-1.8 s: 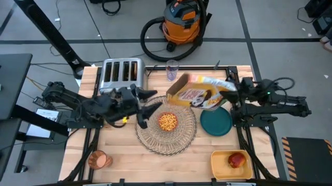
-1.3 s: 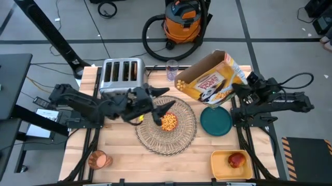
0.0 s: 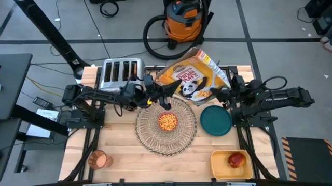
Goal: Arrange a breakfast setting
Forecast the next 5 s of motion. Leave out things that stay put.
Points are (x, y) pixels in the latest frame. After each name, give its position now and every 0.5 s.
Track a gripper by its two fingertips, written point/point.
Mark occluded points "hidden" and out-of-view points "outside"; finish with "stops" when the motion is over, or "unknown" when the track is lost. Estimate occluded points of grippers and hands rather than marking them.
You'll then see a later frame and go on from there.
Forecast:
yellow cereal box: (193, 78) (185, 85) (188, 97) (190, 92) (192, 88) (216, 61) (218, 61) (219, 63) (220, 64) stops
robot's left gripper: (180, 78)/(181, 80) (176, 82)/(177, 84) (181, 94)/(181, 96) (181, 94)/(181, 96) (169, 89)/(172, 96) (145, 102)/(147, 111) (144, 110)/(144, 119) (146, 98)/(148, 106) (148, 92)/(150, 101) (148, 96)/(149, 104) (148, 96)/(149, 105)
robot's right gripper: (210, 88)/(207, 79) (210, 96)/(207, 81) (195, 99)/(193, 85) (190, 97)/(189, 94) (194, 88)/(194, 87) (215, 63)/(216, 63) (217, 66)/(218, 66) (219, 70)/(220, 70) (213, 70)/(219, 70) (214, 77)/(221, 77) (215, 78)/(222, 78)

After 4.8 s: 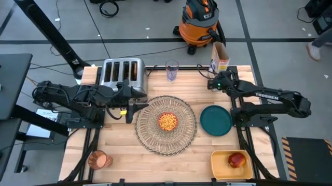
yellow cereal box: (219, 66) (218, 67) (218, 69) (217, 72) stops
robot's left gripper: (148, 96)/(149, 105) (147, 97)/(149, 105) (147, 96)/(149, 105) (147, 97)/(148, 105) (147, 97)/(148, 105) (147, 97)/(148, 105) (149, 102)/(149, 111) (139, 104)/(138, 113) (133, 102)/(131, 112) (133, 96)/(133, 106) (133, 90)/(134, 99)
robot's right gripper: (214, 80)/(221, 80) (215, 78)/(223, 77) (211, 81)/(221, 79) (209, 85)/(218, 82) (210, 89)/(219, 86) (213, 90)/(221, 87) (197, 97)/(202, 91) (175, 113)/(178, 105) (162, 102)/(166, 93) (150, 78)/(157, 70) (164, 66)/(170, 60)

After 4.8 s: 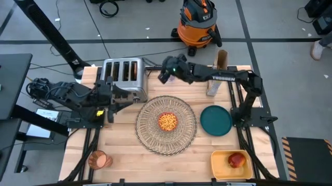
iridescent metal spoon: hidden hidden hidden hidden hidden hidden (175, 66) (178, 72) (185, 97) (186, 118) (186, 127)
robot's left gripper: (133, 93)/(134, 103) (133, 85)/(135, 94) (133, 85)/(135, 93) (133, 85)/(135, 93) (133, 85)/(135, 93) (133, 85)/(135, 93) (133, 85)/(135, 93) (135, 88)/(137, 96) (133, 88)/(136, 97) (130, 80)/(133, 89) (130, 83)/(133, 92)
robot's right gripper: (161, 67)/(168, 61) (165, 68)/(170, 63) (167, 70)/(171, 66) (166, 69)/(169, 67) (168, 68)/(168, 68) (168, 67)/(168, 67) (167, 60)/(167, 60) (163, 55)/(163, 54) (176, 92)/(177, 92) (181, 113)/(181, 113) (186, 121)/(186, 121)

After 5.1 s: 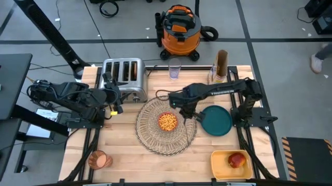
iridescent metal spoon: (186, 128) (187, 125) stops
robot's left gripper: (129, 84)/(132, 92) (125, 83)/(128, 92) (123, 77)/(126, 85) (122, 76)/(126, 85) (123, 76)/(126, 84) (123, 76)/(127, 84) (124, 77)/(128, 85) (124, 77)/(128, 85) (123, 78)/(127, 87) (117, 81)/(119, 90) (116, 94)/(114, 103)
robot's right gripper: (185, 120)/(186, 120) (188, 114)/(189, 114) (188, 109)/(189, 110) (187, 107)/(190, 109) (186, 117)/(189, 119) (187, 118)/(189, 118) (187, 117)/(188, 117) (183, 120)/(184, 120) (184, 120)/(188, 120) (195, 120)/(200, 119) (200, 125)/(205, 124)

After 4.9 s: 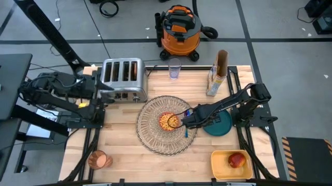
teal plate: (216, 121) (216, 121) (217, 120) (213, 118) (211, 120) (208, 121) (196, 121) (175, 126) (152, 142) (142, 148) (144, 140)
robot's left gripper: (116, 90)/(115, 99) (115, 97)/(113, 106) (116, 96)/(115, 105) (116, 96)/(115, 105) (114, 106)/(110, 114) (115, 103)/(112, 112) (116, 99)/(114, 107) (118, 98)/(116, 106) (120, 99)/(118, 107) (120, 98)/(118, 106) (120, 96)/(119, 104)
robot's right gripper: (202, 125)/(206, 124) (201, 126)/(204, 125) (202, 125)/(203, 125) (201, 125)/(201, 124) (203, 131)/(203, 131) (206, 137)/(206, 136) (201, 136)/(201, 136) (188, 138)/(187, 138) (167, 155)/(166, 155) (156, 152)/(156, 152) (158, 146)/(158, 146)

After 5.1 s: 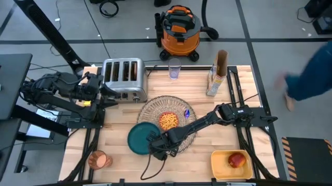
slice of toast: (134, 70) (134, 70) (134, 70) (134, 70) hidden hidden hidden hidden (127, 80) (135, 118) (141, 141)
robot's left gripper: (120, 95)/(119, 103) (119, 95)/(119, 102) (119, 79)/(123, 85) (131, 71)/(138, 74) (131, 66)/(136, 68) (133, 68)/(138, 69) (135, 69)/(136, 69) (130, 61)/(130, 62) (124, 76)/(125, 77) (133, 126)/(133, 126) (141, 142)/(141, 142)
robot's right gripper: (158, 147)/(158, 147) (160, 148)/(157, 146) (157, 132)/(156, 127) (160, 122)/(162, 116) (162, 121)/(164, 116) (162, 121)/(164, 116) (162, 122)/(164, 116) (162, 122)/(164, 117) (162, 121)/(164, 116) (162, 122)/(163, 116) (163, 124)/(164, 118)

